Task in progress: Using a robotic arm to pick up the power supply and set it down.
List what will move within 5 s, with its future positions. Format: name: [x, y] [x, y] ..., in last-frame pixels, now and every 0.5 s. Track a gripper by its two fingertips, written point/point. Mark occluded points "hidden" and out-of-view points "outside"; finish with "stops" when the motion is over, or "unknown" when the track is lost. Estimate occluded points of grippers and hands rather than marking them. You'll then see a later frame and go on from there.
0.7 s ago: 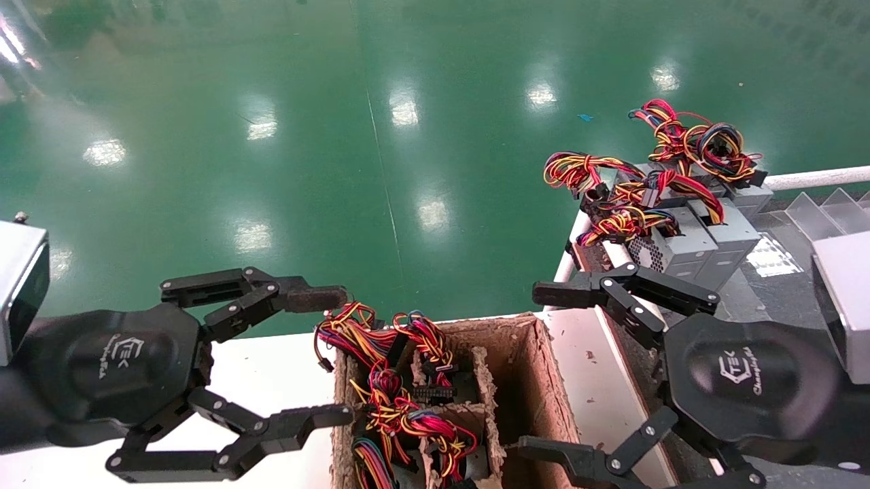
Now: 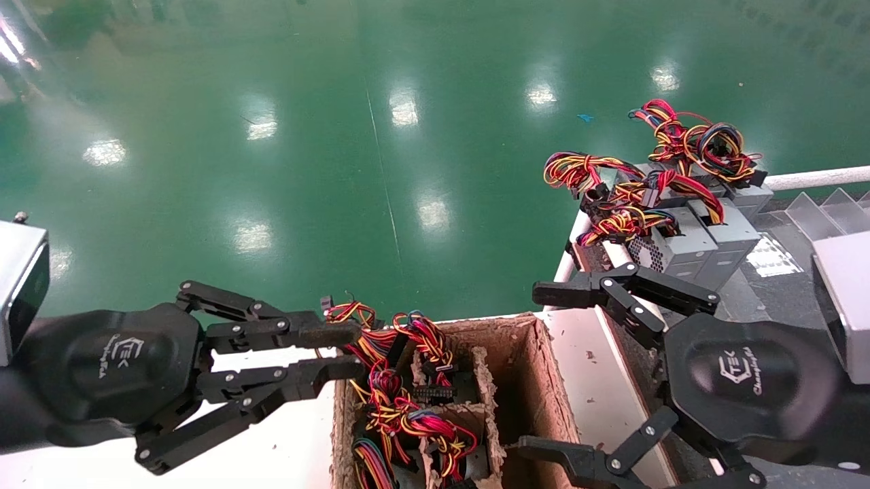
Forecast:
grey power supply with coloured cables: [454, 459] [454, 459] [454, 459] [454, 459] [454, 459] [454, 459] [454, 458] [466, 436] [505, 396] [623, 340] [740, 284]
robot's left gripper: [359, 375]/[359, 330] [361, 357]/[361, 346] [361, 361]/[361, 342] [355, 388]/[356, 319] [340, 422]/[342, 295] [330, 437]/[335, 287] stops
robot's right gripper: [525, 444]/[532, 322] [525, 445]/[532, 322] [506, 423]/[520, 325] [466, 441]/[483, 360] [432, 472]/[448, 393] [420, 472]/[432, 407] [422, 440]/[428, 409] [430, 409]/[432, 398] [482, 249]/[485, 238] outside outside

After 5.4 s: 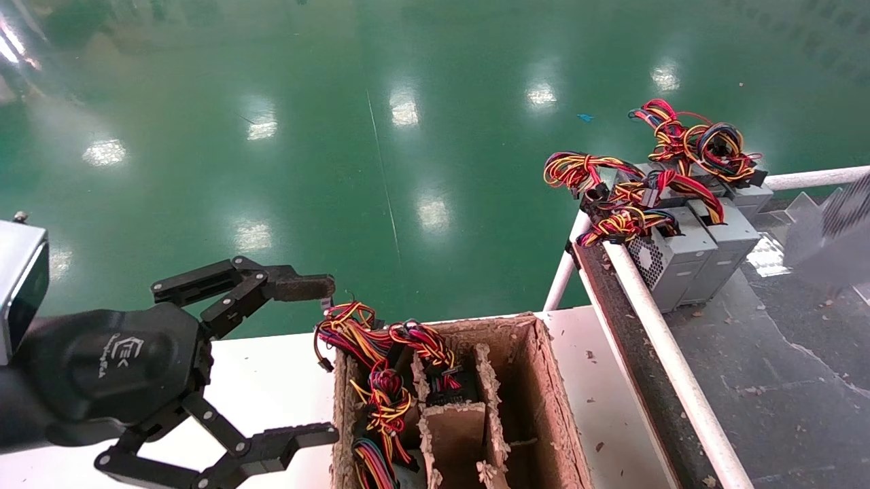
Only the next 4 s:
grey power supply with coloured cables: [835, 239] [807, 252] [788, 259] [796, 241] [783, 227] [764, 227] [754, 237] stops
robot's right gripper: outside outside [845, 125]/[853, 118] [857, 118]/[865, 111] [815, 107]/[822, 100] [776, 109]/[783, 102] [756, 110]/[774, 93] [713, 119]/[746, 83] [655, 171]/[690, 118]

